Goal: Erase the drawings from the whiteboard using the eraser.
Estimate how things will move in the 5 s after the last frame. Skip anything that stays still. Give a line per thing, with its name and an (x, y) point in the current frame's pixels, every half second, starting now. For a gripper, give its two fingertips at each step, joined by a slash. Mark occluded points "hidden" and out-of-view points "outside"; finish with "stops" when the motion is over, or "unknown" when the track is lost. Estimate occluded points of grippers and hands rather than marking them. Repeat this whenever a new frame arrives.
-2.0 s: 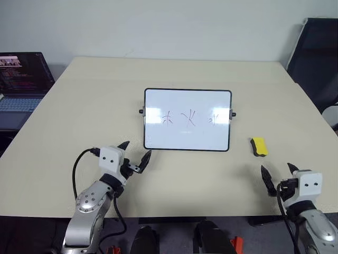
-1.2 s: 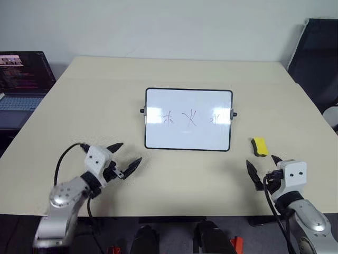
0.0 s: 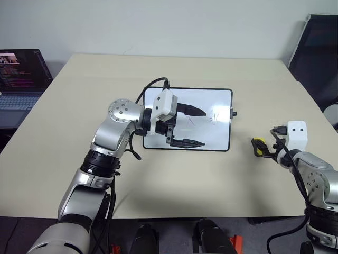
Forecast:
yellow and black eraser: (259, 147) (260, 147) (259, 145) (244, 133) (216, 115) (214, 124) (215, 129) (223, 122) (226, 114) (218, 125) (218, 138)
left gripper: (206, 114)/(205, 144) (204, 117)/(202, 147) (189, 123)/(192, 149) (172, 121)/(183, 142) (170, 128)/(181, 149) (172, 129)/(182, 151) (172, 130)/(183, 152) (174, 131)/(184, 153) (174, 131)/(185, 153) (169, 133)/(180, 155) (144, 119)/(160, 135)
right gripper: (251, 140)/(276, 139) (250, 143)/(265, 139) (250, 139)/(264, 137) (234, 129)/(249, 128) (208, 114)/(220, 108) (206, 124)/(218, 118) (208, 129)/(219, 122) (216, 123)/(227, 116) (219, 115)/(230, 107) (210, 125)/(221, 119) (206, 134)/(219, 131)

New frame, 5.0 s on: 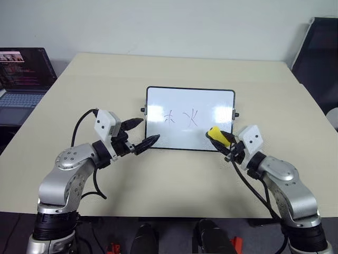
yellow and black eraser: (218, 138) (210, 134) (198, 120) (190, 118) (195, 115) (196, 126) (201, 107) (203, 105) (202, 122) (202, 132) (198, 140)
left gripper: (144, 119)/(160, 135) (139, 124)/(155, 139) (140, 124)/(156, 139) (144, 122)/(159, 140) (143, 129)/(157, 147) (144, 131)/(157, 149) (145, 132)/(158, 150) (145, 133)/(159, 151) (145, 134)/(158, 152) (139, 132)/(153, 149) (130, 126)/(145, 142)
right gripper: (206, 134)/(219, 131) (197, 130)/(211, 127) (186, 119)/(199, 113) (181, 120)/(192, 112) (187, 118)/(197, 108) (189, 130)/(198, 120) (194, 112)/(204, 102) (196, 110)/(206, 99) (195, 126)/(203, 115) (192, 134)/(202, 125) (185, 140)/(197, 134)

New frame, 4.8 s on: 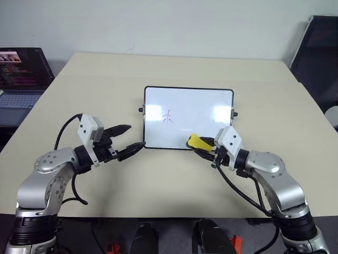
yellow and black eraser: (200, 143) (195, 135) (180, 121) (172, 120) (170, 119) (172, 116) (176, 110) (175, 119) (216, 138) (245, 147) (258, 150)
left gripper: (132, 126)/(146, 142) (128, 126)/(143, 142) (126, 126)/(141, 142) (126, 126)/(141, 143) (128, 128)/(143, 145) (130, 129)/(144, 146) (131, 130)/(146, 147) (133, 129)/(146, 147) (150, 125)/(161, 146) (183, 129)/(187, 154) (210, 137)/(208, 165)
right gripper: (186, 144)/(199, 137) (182, 135)/(194, 129) (168, 122)/(179, 114) (164, 124)/(172, 113) (165, 125)/(171, 113) (167, 122)/(173, 110) (171, 116)/(177, 104) (170, 124)/(176, 113) (206, 137)/(217, 131) (234, 142)/(248, 140) (250, 146)/(264, 143)

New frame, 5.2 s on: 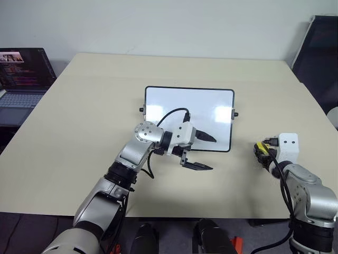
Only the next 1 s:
left gripper: (217, 141)/(213, 169) (201, 126)/(206, 152) (115, 139)/(139, 143)
right gripper: (254, 148)/(268, 144) (250, 136)/(277, 133) (248, 164)/(276, 161)

